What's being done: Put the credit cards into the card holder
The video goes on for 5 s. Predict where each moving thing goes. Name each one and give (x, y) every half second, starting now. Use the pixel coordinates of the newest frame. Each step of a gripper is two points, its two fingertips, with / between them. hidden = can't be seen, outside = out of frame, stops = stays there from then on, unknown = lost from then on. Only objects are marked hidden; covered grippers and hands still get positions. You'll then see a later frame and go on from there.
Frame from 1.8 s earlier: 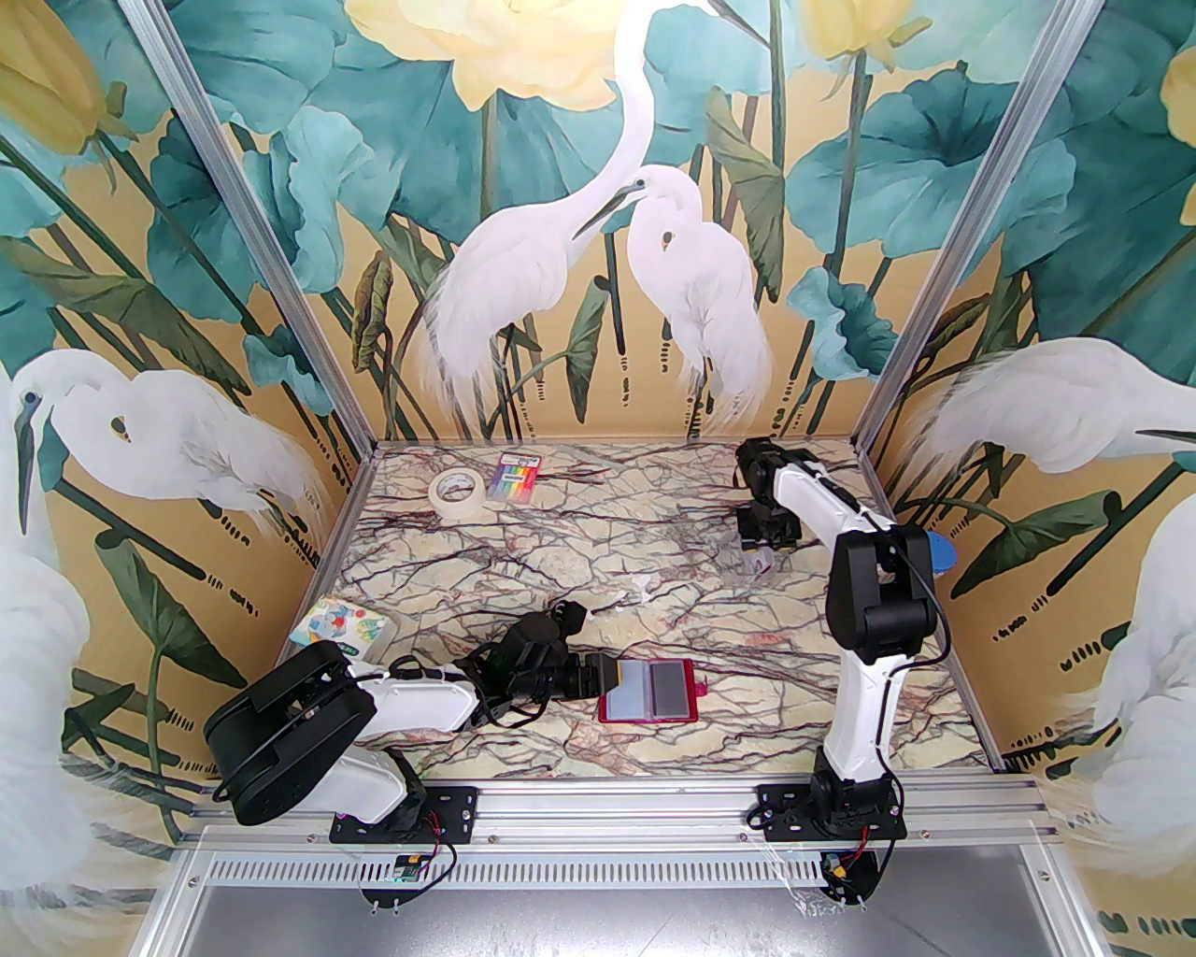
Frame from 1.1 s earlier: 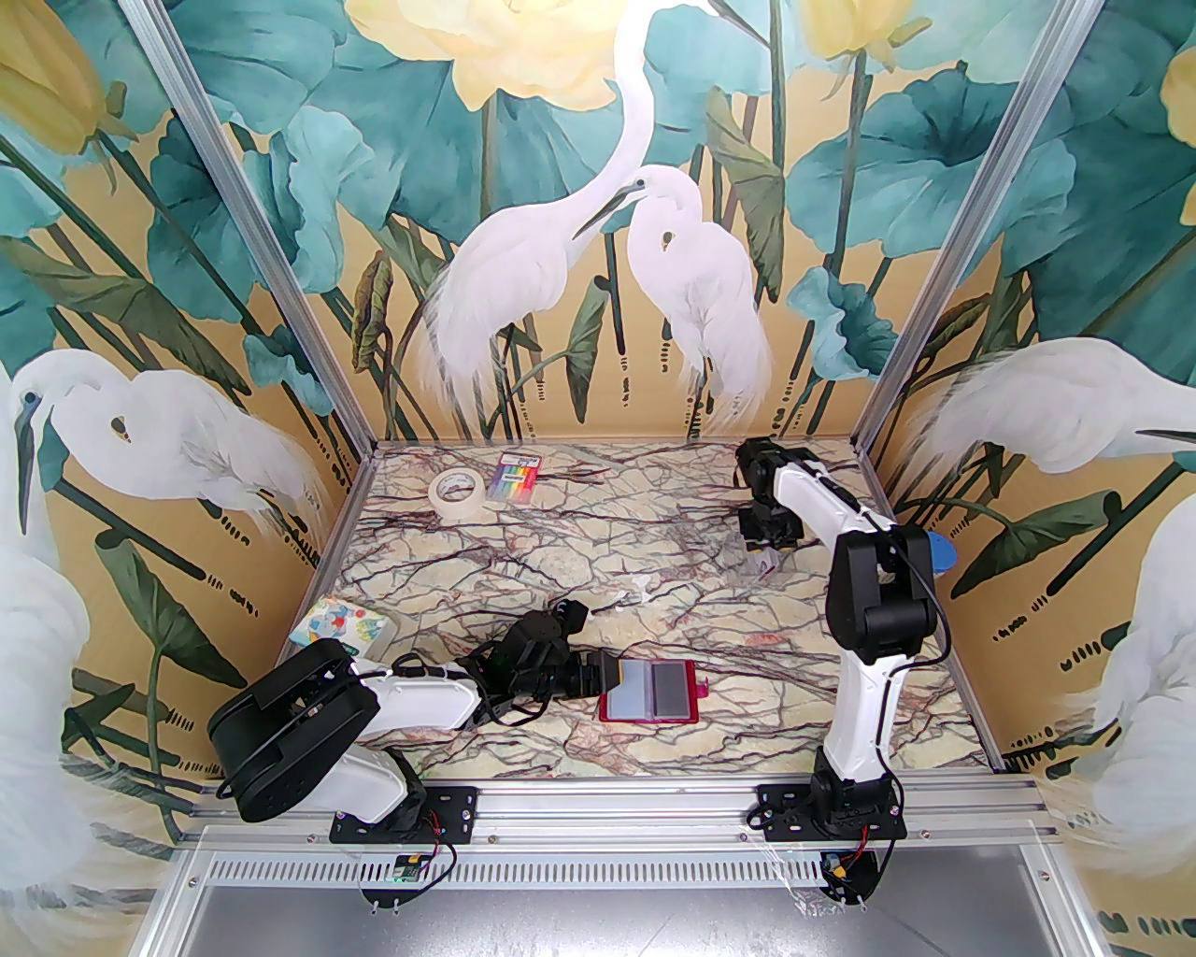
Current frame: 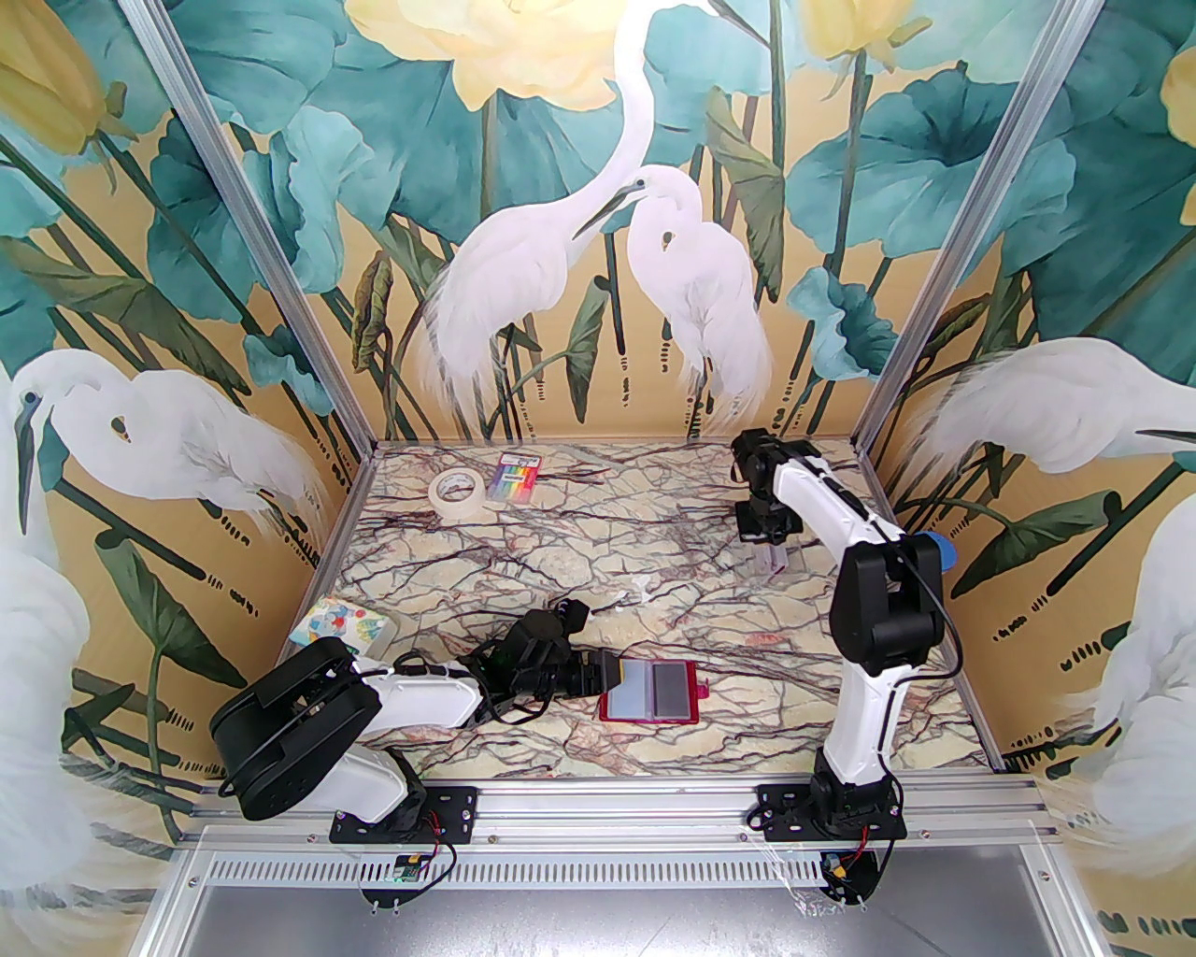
white credit card: (770, 550) (764, 535) (721, 582) (677, 630) (650, 652) (643, 649) (643, 649) (643, 656) (641, 660) (644, 666) (663, 676)
left gripper: (624, 675)/(624, 680) (613, 677)/(613, 686) (617, 664)/(618, 678) (621, 652)/(622, 670) (628, 645)/(632, 667) (634, 650)/(637, 656) (634, 652)/(637, 656) (634, 656)/(637, 662) (628, 656)/(635, 668) (621, 656)/(629, 673) (610, 663)/(612, 674)
right gripper: (761, 540)/(768, 540) (757, 533)/(764, 533) (721, 582)/(727, 583) (685, 631)/(690, 634) (663, 652)/(667, 656) (656, 649)/(660, 652) (658, 650)/(673, 636) (658, 656)/(673, 641) (655, 660)/(666, 652) (656, 665)/(663, 663) (673, 674)/(676, 677)

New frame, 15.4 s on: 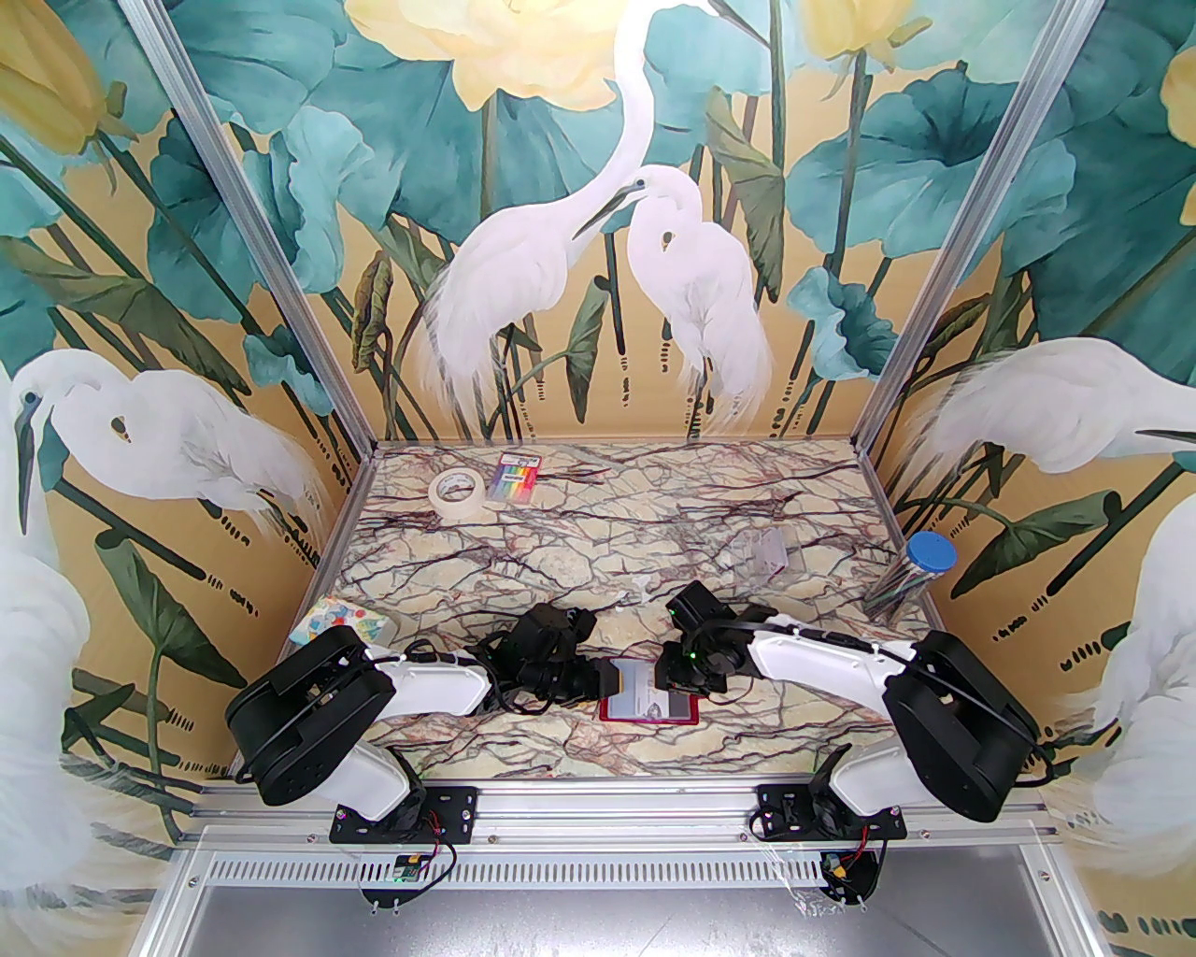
right gripper: (654, 680)/(662, 686) (648, 680)/(656, 686) (641, 680)/(648, 686) stops

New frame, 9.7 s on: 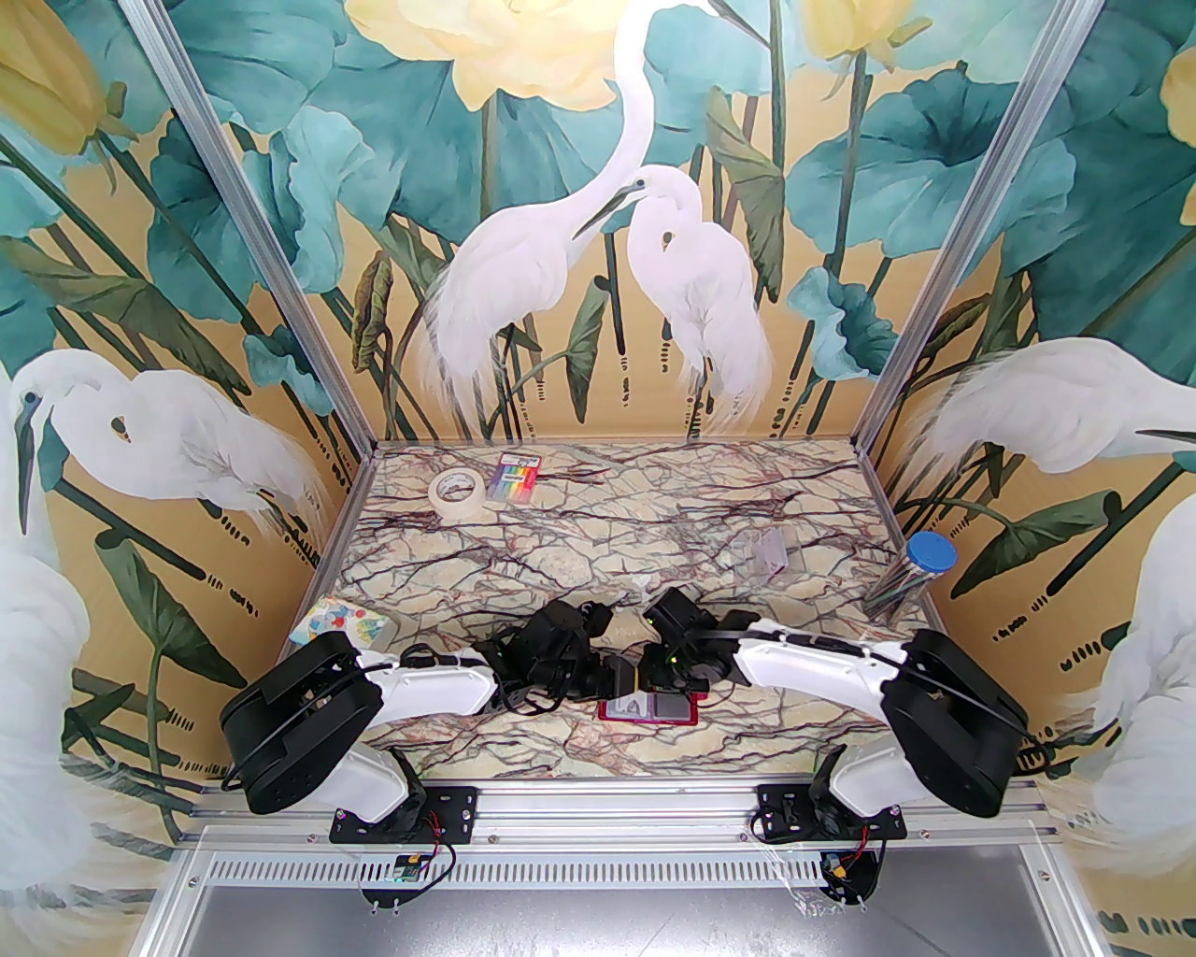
white credit card: (630, 690) (655, 689) (671, 688) stops
left gripper: (639, 675)/(639, 682) (659, 675)/(659, 682) (664, 676)/(664, 683) (648, 678)/(648, 685) (634, 681)/(634, 687) stops
right gripper: (639, 679)/(647, 684) (673, 670)/(680, 677) (695, 666)/(702, 674) (698, 668)/(706, 675) (700, 669)/(708, 677) (699, 668)/(706, 675) (704, 652)/(712, 660) (731, 596)/(739, 604) (749, 557)/(758, 564) (754, 545)/(766, 549) (756, 547)/(771, 549)

